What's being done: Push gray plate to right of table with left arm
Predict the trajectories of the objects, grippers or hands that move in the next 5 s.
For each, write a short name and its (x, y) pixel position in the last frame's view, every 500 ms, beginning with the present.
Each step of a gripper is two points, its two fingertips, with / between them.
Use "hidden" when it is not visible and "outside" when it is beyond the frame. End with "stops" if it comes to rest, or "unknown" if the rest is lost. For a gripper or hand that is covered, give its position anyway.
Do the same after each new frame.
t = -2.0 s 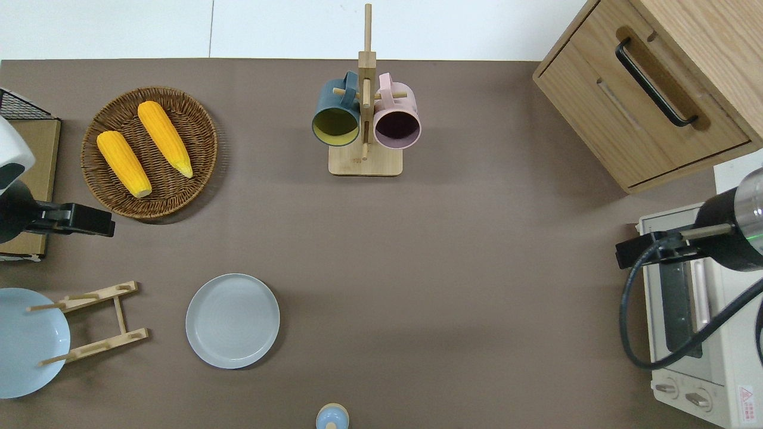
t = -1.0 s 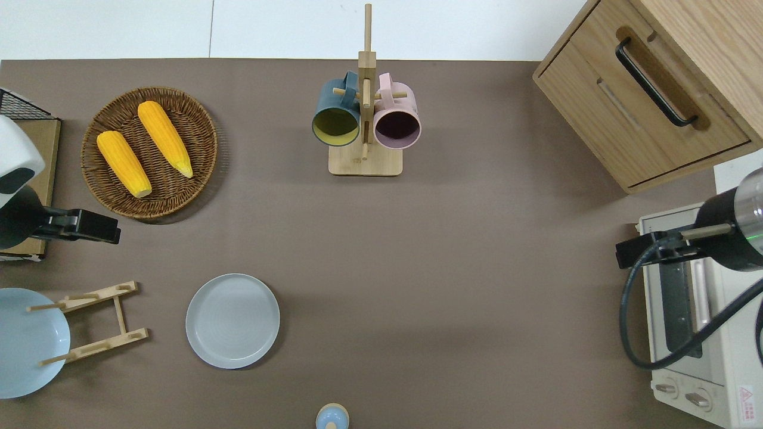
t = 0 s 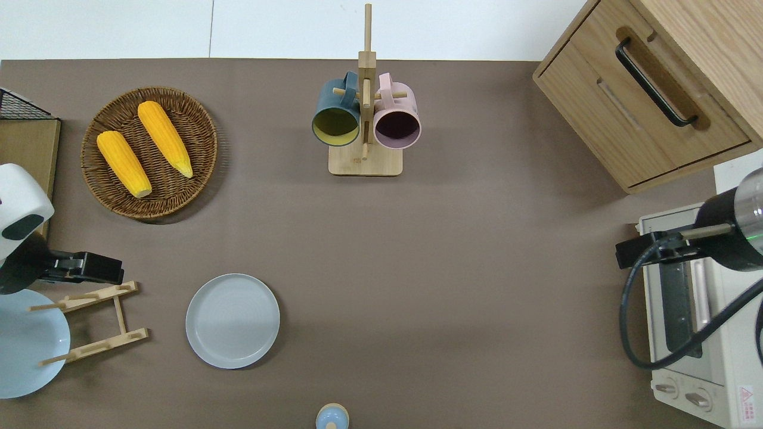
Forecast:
gray plate: (232, 321) (232, 321) (232, 321) (232, 321) (232, 321) (232, 321) (232, 321) (232, 321) (243, 320) (271, 317) (309, 312)
robot's left gripper: (120, 278)/(57, 277) (148, 289)/(91, 290) (173, 299)/(122, 300) (189, 315)/(143, 317) (204, 321)/(160, 323) (208, 323)/(164, 324) (209, 324)/(171, 326) (194, 323)/(190, 323) (193, 322)/(193, 322) (231, 321)/(231, 321) (268, 315)/(267, 315)

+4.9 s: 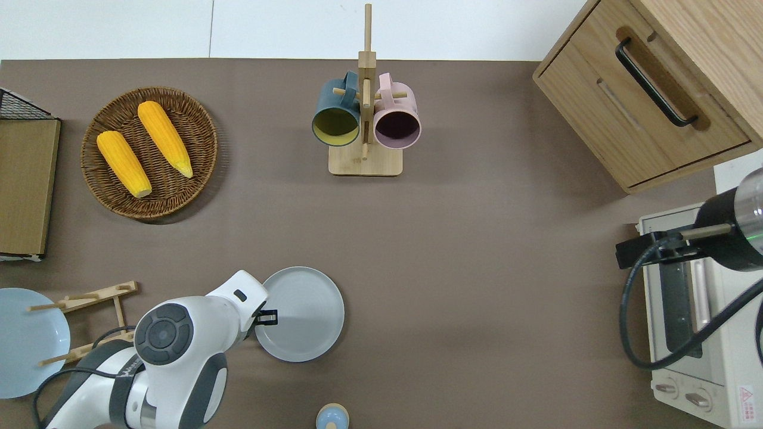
gray plate: (298, 313) (338, 308) (379, 307) (420, 305) (456, 303) (485, 302) (494, 300) stops
robot's left gripper: (257, 317)/(256, 317) (296, 311)/(296, 311) (335, 311)/(335, 311) (378, 312)/(377, 313) (419, 315)/(419, 315) (448, 315)/(448, 315) (453, 311)/(452, 311) (463, 303)/(434, 311) (452, 304)/(409, 312) (411, 316)/(363, 320) (340, 318)/(288, 317)

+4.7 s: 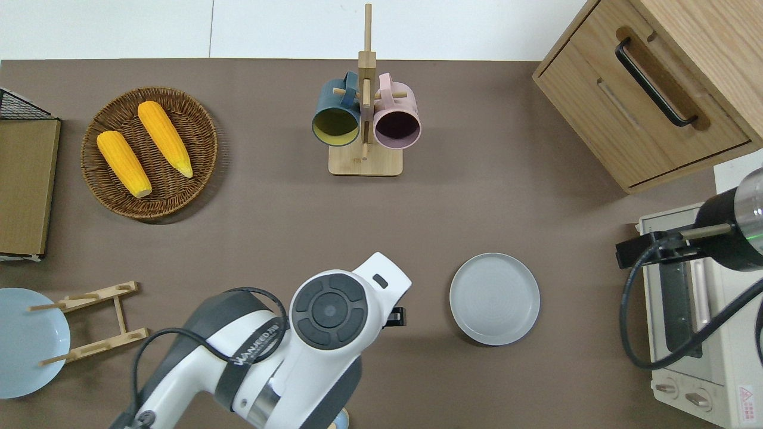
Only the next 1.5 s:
robot's left gripper: (385, 319)/(335, 321) (288, 315)/(235, 311) (189, 292)/(132, 284) (116, 259)/(51, 256)

